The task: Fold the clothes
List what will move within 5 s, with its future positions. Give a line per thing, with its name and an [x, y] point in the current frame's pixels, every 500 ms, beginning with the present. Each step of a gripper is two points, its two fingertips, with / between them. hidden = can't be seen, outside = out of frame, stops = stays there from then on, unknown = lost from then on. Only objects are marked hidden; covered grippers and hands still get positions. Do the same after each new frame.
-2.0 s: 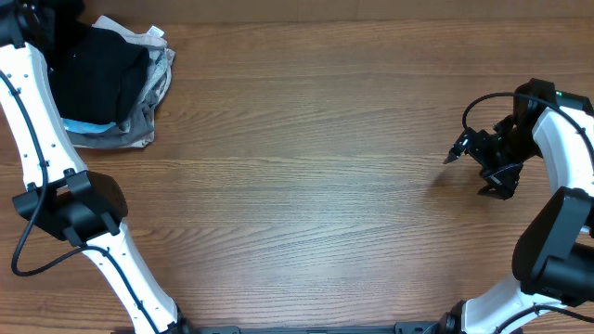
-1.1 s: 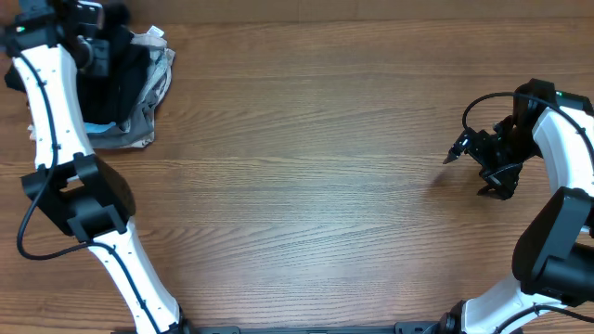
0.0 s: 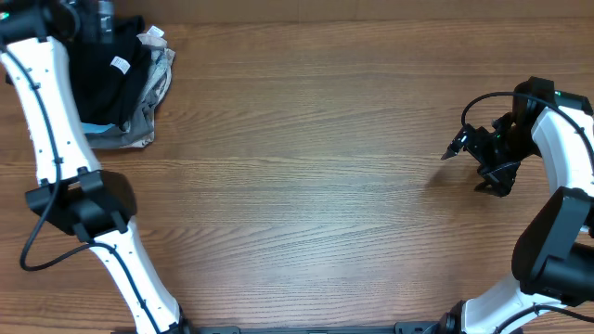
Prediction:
robot's left gripper: [48, 23]/[102, 24] [61, 72]/[104, 67] [64, 72]/[106, 67] [43, 52]/[94, 45] [32, 63]/[84, 42] stops
robot's right gripper: [443, 159]/[476, 188] [441, 158]/[474, 187] [441, 158]/[474, 188] [450, 154]/[486, 182] [461, 79]/[512, 95] [426, 96]/[484, 94] [427, 91]/[486, 89] [429, 109]/[487, 100] [425, 177]/[476, 169] [420, 189]/[468, 182] [423, 190]/[471, 186]

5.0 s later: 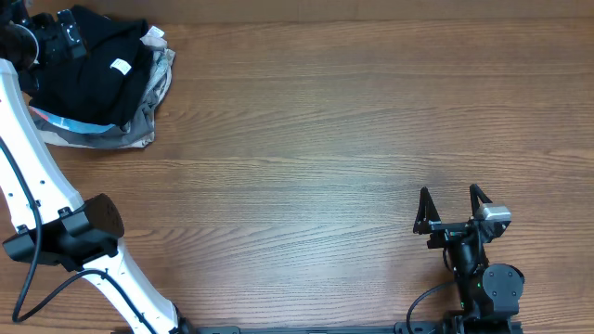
robot's left gripper: [33, 64]/[84, 42] [33, 64]/[84, 42] [33, 64]/[84, 42] [62, 106]/[115, 85] [110, 177]/[163, 162] [138, 170]/[191, 169] [156, 180]/[208, 185] [161, 195]/[211, 198] stops

